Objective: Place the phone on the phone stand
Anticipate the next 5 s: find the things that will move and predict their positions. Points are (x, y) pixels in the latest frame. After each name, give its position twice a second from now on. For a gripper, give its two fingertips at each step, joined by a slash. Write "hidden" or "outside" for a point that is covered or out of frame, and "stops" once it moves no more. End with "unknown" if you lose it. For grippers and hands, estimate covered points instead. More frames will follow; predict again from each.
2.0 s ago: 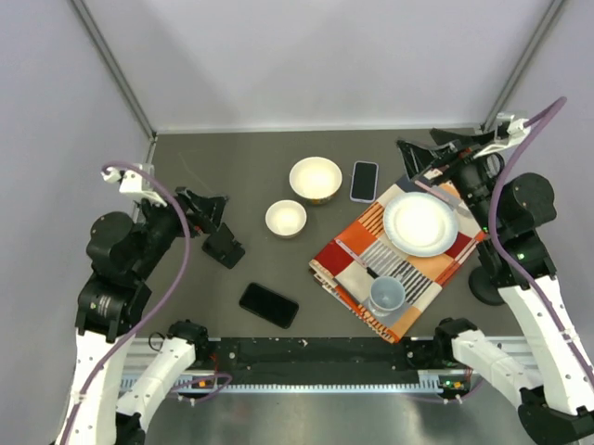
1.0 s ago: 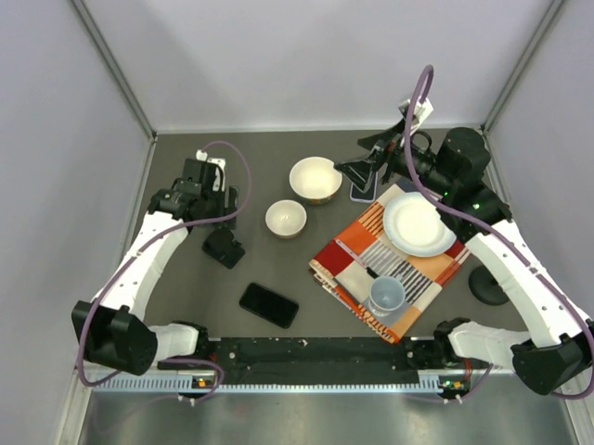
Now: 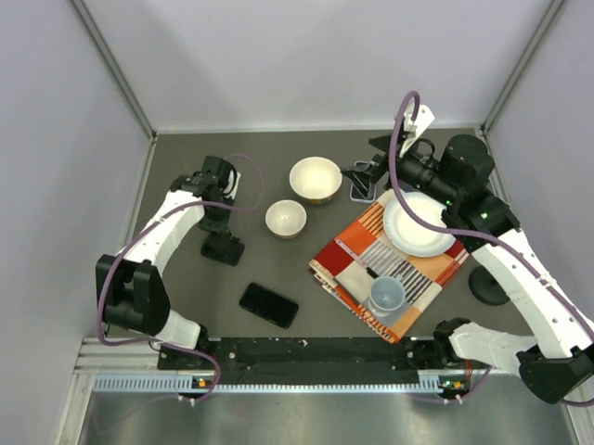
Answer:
black folding phone stand: (222, 245) (207, 215) (185, 190) (170, 184) stops
robot's left gripper: (214, 232)/(218, 233) (202, 218)/(202, 218) (178, 169)/(178, 169) (168, 171)/(168, 171) (174, 172)/(174, 172) (169, 172)/(169, 172) (145, 171)/(174, 174) (135, 192)/(165, 172) (215, 283)/(236, 260) (249, 301)/(268, 274) (258, 309)/(273, 281)
robot's right gripper: (342, 168)/(368, 141) (343, 166)/(371, 138) (338, 171)/(364, 143) (330, 176)/(355, 146) (330, 176)/(354, 147) (329, 175)/(353, 145) (326, 177)/(349, 148) (323, 179)/(346, 151) (324, 184)/(346, 158) (328, 183)/(352, 156) (332, 186)/(357, 160)

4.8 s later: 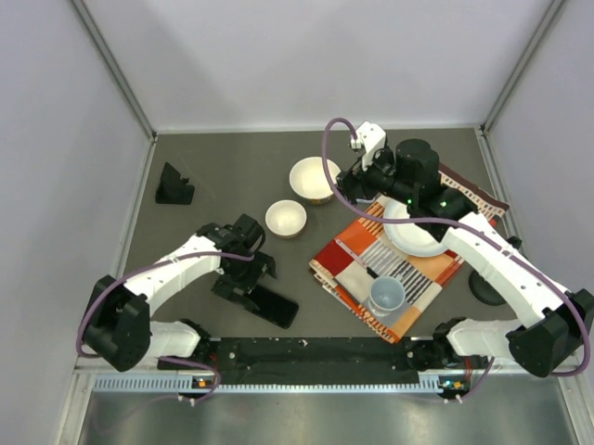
black phone: (269, 305) (269, 305) (269, 305) (270, 304) (271, 303) (261, 300) (245, 281) (231, 212) (235, 194) (237, 195) (243, 197)
robot's left gripper: (257, 307)/(272, 279) (257, 317)/(271, 289) (259, 319)/(272, 291) (260, 319)/(273, 291) (267, 317)/(276, 293) (258, 313)/(268, 290) (234, 293)/(248, 270) (221, 221)/(238, 203) (224, 201)/(242, 185) (226, 204)/(244, 188) (236, 208)/(253, 192)
robot's right gripper: (332, 186)/(356, 160) (332, 186)/(357, 160) (332, 186)/(357, 159) (332, 186)/(357, 159) (332, 186)/(357, 160) (330, 188)/(354, 161) (317, 189)/(339, 165) (291, 200)/(300, 175) (261, 224)/(263, 196) (251, 219)/(254, 202) (250, 208)/(251, 207)

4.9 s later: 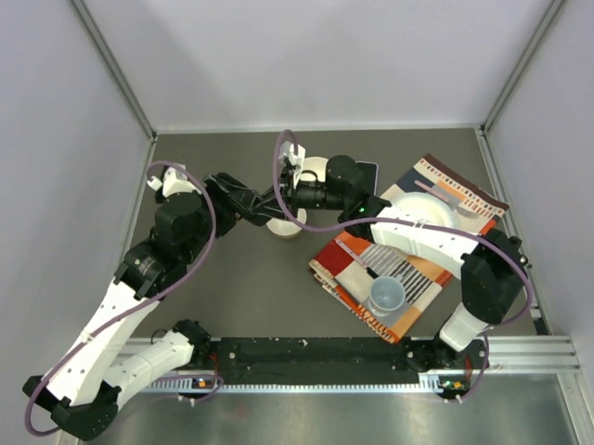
black phone: (241, 198) (262, 186) (275, 179) (285, 186) (291, 193) (278, 190) (238, 181) (198, 172) (174, 158) (169, 156) (169, 160)
robot's left gripper: (235, 208)/(253, 192) (237, 206)/(263, 207) (218, 172)/(246, 173) (245, 179)/(265, 193) (260, 173)/(271, 183) (272, 175)/(272, 175) (223, 161)/(225, 161) (176, 158)/(177, 158) (156, 141)/(158, 141) (156, 142)/(158, 142) (157, 149)/(158, 149)
robot's right gripper: (250, 208)/(250, 207) (261, 197)/(261, 195) (285, 189)/(285, 188) (295, 197)/(295, 196) (301, 204)/(300, 203) (302, 202)/(301, 201) (322, 171)/(325, 154) (329, 173)/(343, 157) (332, 168)/(345, 153) stops

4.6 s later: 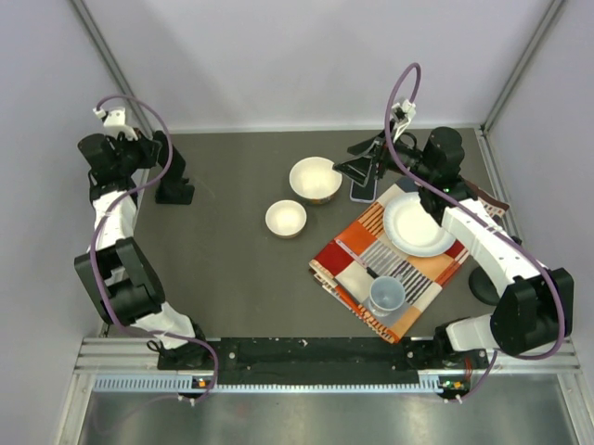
black phone: (169, 157) (169, 161) (170, 166) stops
robot's left gripper: (156, 143)/(157, 142) (156, 150)/(157, 150) (157, 159)/(158, 159) (157, 158)/(159, 158) (157, 159)/(159, 159) (156, 160)/(158, 160) (140, 165)/(161, 160) (129, 180)/(153, 165) (185, 180)/(208, 171) (252, 178)/(274, 181) (261, 189)/(283, 198)
robot's right gripper: (334, 165)/(348, 149) (335, 166)/(348, 152) (336, 165)/(348, 151) (336, 164)/(349, 150) (336, 164)/(348, 150) (337, 164)/(348, 149) (337, 165)/(348, 150) (336, 167)/(348, 153) (333, 163)/(353, 156) (382, 179)/(417, 178) (510, 203)/(547, 225)

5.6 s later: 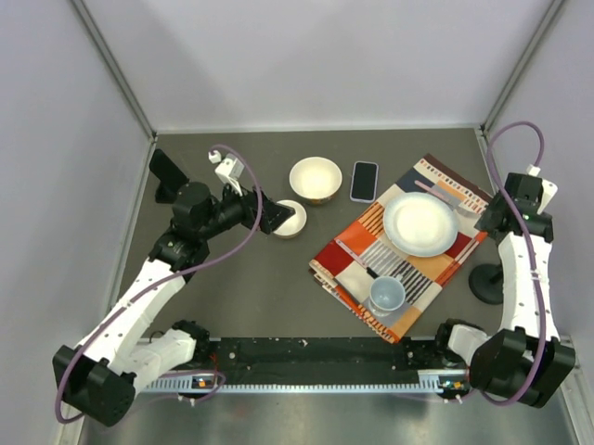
black round-base phone stand: (493, 276) (493, 276) (493, 276) (493, 276) (493, 276) (495, 272) (503, 254) (511, 236) (415, 238) (306, 251) (295, 286)
robot's left gripper: (272, 200)/(293, 209) (278, 203)/(298, 211) (280, 204)/(300, 212) (281, 205)/(301, 213) (283, 207)/(302, 215) (283, 207)/(303, 216) (283, 207)/(303, 216) (280, 209)/(301, 217) (257, 207)/(281, 211) (217, 210)/(245, 212) (246, 238)/(266, 245)
robot's right gripper: (491, 230)/(516, 244) (496, 231)/(533, 252) (499, 247)/(528, 263) (497, 250)/(521, 262) (507, 252)/(525, 261) (512, 252)/(518, 255) (531, 246)/(538, 249) (536, 211)/(543, 214) (424, 164)/(430, 162) (302, 238)/(304, 233) (284, 273)/(284, 268)

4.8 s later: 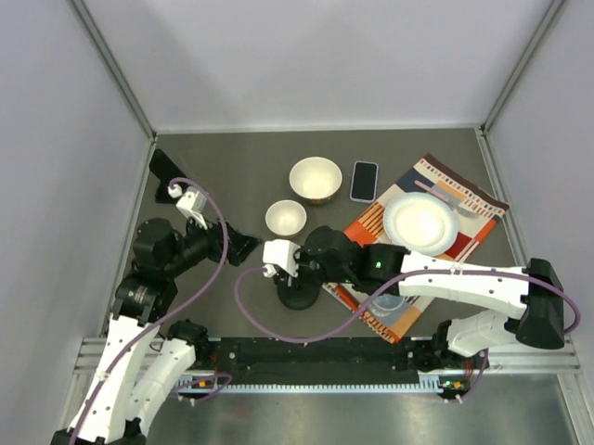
black round-base phone stand: (298, 286) (288, 286) (287, 285) (280, 277) (268, 267) stops
robot's left gripper: (239, 231)/(260, 237) (259, 250)/(274, 258) (248, 249)/(267, 254) (234, 241)/(256, 247) (230, 245)/(254, 250) (225, 243)/(251, 247) stops
robot's right gripper: (288, 271)/(288, 265) (285, 284)/(288, 256) (288, 280)/(296, 256) (285, 273)/(285, 267) (270, 259)/(268, 247) (283, 218)/(300, 193) (340, 156)/(369, 159) (349, 175)/(377, 178) (352, 182)/(377, 184) stops

